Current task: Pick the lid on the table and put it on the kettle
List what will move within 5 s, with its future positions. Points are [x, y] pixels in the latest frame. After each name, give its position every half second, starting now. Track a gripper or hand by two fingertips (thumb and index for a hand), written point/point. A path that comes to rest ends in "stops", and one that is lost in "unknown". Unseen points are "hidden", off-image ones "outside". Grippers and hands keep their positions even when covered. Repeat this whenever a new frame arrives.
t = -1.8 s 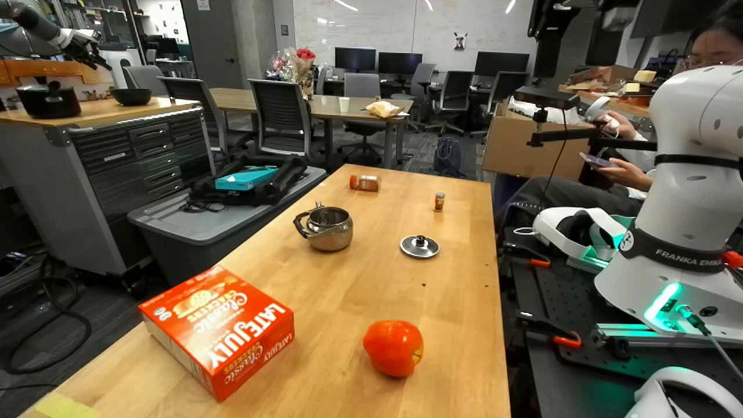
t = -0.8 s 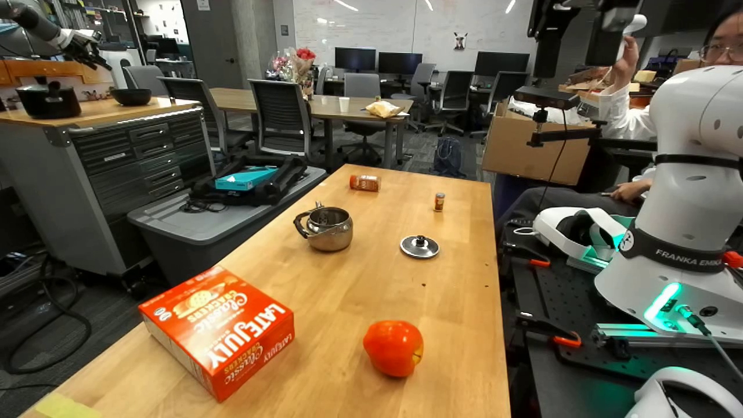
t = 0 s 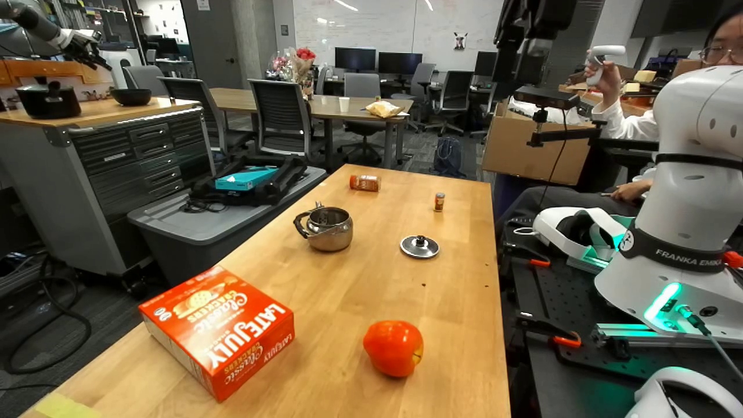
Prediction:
hand (holding controller) on the left: [604, 62]/[587, 80] [591, 77]/[576, 91] [585, 99]/[572, 109] [581, 121]/[570, 127] [575, 134]/[563, 139] [570, 141]/[558, 148] [564, 147]/[551, 156] [561, 156]/[548, 165] [561, 164]/[548, 172] [561, 170]/[547, 178] [561, 174]/[547, 182]
gripper: [499, 81]/[523, 82] [472, 98]/[480, 103] [459, 109]/[458, 112] [441, 133]/[433, 136] [434, 165]/[423, 172] [436, 177]/[424, 186] [436, 187]/[422, 197] [426, 197]/[413, 208] [426, 207]/[412, 219] [429, 217]/[416, 230] [431, 223]/[418, 237]

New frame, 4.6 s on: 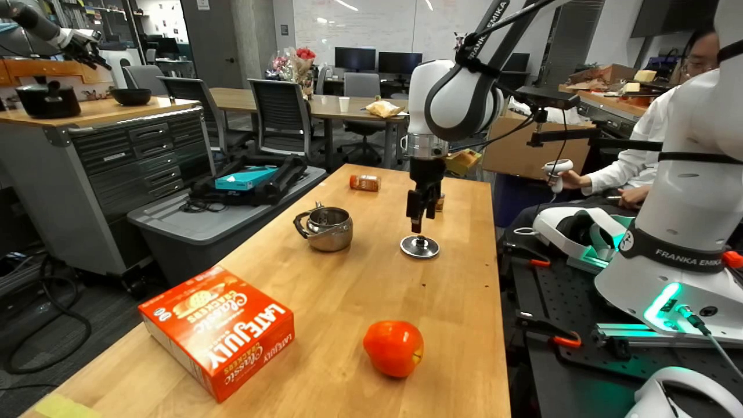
round metal lid with black knob: [419, 246] [419, 246] [419, 246] [419, 246] [417, 247] [411, 242] [403, 228] [395, 213] [380, 204] [363, 198] [345, 192]
hand (holding controller) on the left: [561, 171]/[547, 179] [561, 174]/[547, 182] [561, 177]/[547, 185] [562, 174]/[548, 182] [566, 162]/[552, 171] [565, 152]/[552, 160] [555, 145]/[542, 153] [545, 137]/[533, 145] [534, 137]/[522, 145] [521, 140]/[510, 149] [509, 143]/[498, 152]
hand on the right: [622, 193]/[616, 202] [623, 193]/[617, 202] [623, 193]/[618, 202] [623, 193]/[618, 202] [623, 193]/[617, 202] [622, 193]/[615, 202] [617, 194]/[609, 203] [612, 195]/[604, 204] [607, 196]/[600, 205] [602, 197]/[597, 207] [597, 199]/[593, 208]
gripper: [429, 218]/[417, 232] [430, 224]/[419, 238] [429, 227]/[417, 242] [427, 232]/[416, 246] [419, 240]/[415, 245] [411, 238]/[408, 242] [409, 225]/[405, 229] [398, 206]/[394, 209] [383, 191]/[378, 194] [364, 181]/[358, 184] [348, 184]/[341, 187]

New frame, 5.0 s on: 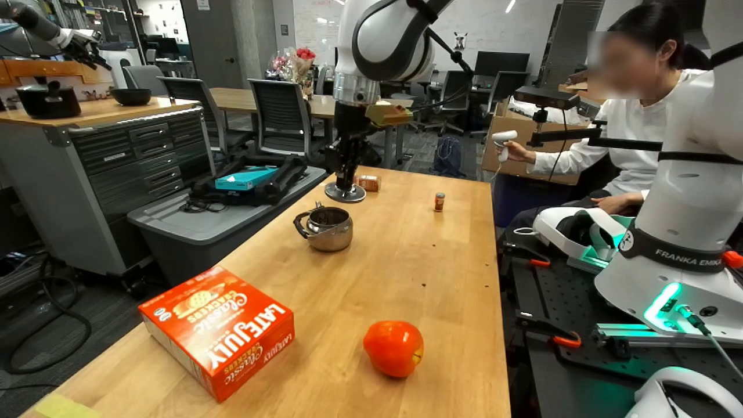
round metal lid with black knob: [345, 192] [339, 198] [333, 205] [332, 209] [331, 212] [328, 211] [325, 210] [329, 212] [333, 213] stops
hand (holding controller) on the left: [509, 143]/[498, 152] [507, 147]/[496, 156] [505, 152]/[494, 161] [505, 151]/[493, 160] [505, 150]/[492, 159] [506, 152]/[494, 161] [507, 156]/[496, 164] [512, 148]/[501, 155] [517, 140]/[506, 147] [526, 126]/[514, 134] [556, 105]/[544, 112]
gripper: [348, 184]/[341, 187] [338, 191]/[332, 193] [335, 198]/[329, 202] [334, 203]/[328, 206] [335, 206]/[328, 210] [328, 203]/[321, 206] [328, 202]/[322, 206] [333, 206]/[327, 209] [338, 208]/[331, 211] [345, 203]/[331, 210] [353, 170]/[333, 179]

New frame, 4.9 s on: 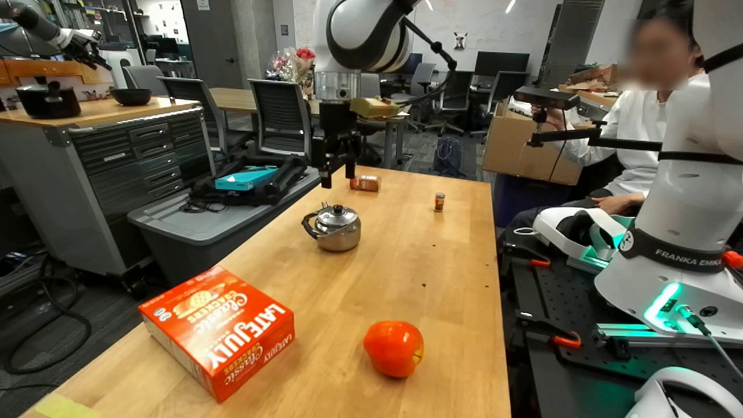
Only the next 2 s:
hand (holding controller) on the left: [549, 109]/[537, 116] [575, 93]/[561, 101] [587, 91]/[573, 100] [597, 91]/[583, 100] [607, 91]/[593, 100]
hand on the right: [597, 199]/[593, 208] [599, 197]/[595, 207] [603, 193]/[599, 202] [607, 189]/[602, 197] [612, 185]/[605, 193]
gripper: [349, 178]/[328, 188] [372, 150]/[355, 160] [403, 131]/[392, 143] [438, 121]/[433, 131] [465, 117]/[464, 121]

